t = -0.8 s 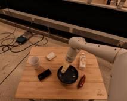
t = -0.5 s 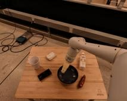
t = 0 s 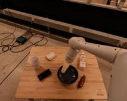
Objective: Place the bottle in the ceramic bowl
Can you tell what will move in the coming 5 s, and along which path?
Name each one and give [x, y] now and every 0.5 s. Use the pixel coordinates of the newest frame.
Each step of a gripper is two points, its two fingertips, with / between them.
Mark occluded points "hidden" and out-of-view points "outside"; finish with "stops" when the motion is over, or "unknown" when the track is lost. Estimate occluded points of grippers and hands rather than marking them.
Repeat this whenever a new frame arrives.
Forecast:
robot's right gripper: [63, 73]/[67, 64] [63, 73]/[67, 64] [63, 73]/[67, 64] [63, 73]/[67, 64] [68, 69]/[74, 62] [75, 66]/[82, 60] [79, 65]/[87, 60] [78, 66]/[87, 61] [81, 67]/[90, 62] [81, 67]/[90, 62] [80, 66]/[88, 63]

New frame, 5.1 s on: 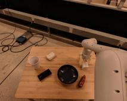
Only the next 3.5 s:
white plastic bottle: [84, 61] [82, 61] [80, 60] [73, 61] [66, 65] [65, 69] [66, 71] [67, 73]
robot's right gripper: [80, 65]/[88, 63] [83, 64]/[85, 63] [80, 63]/[83, 62] [72, 64]/[74, 63] [66, 68]/[68, 66] [63, 73]/[67, 69] [62, 76]/[69, 67] [62, 76]/[69, 67]

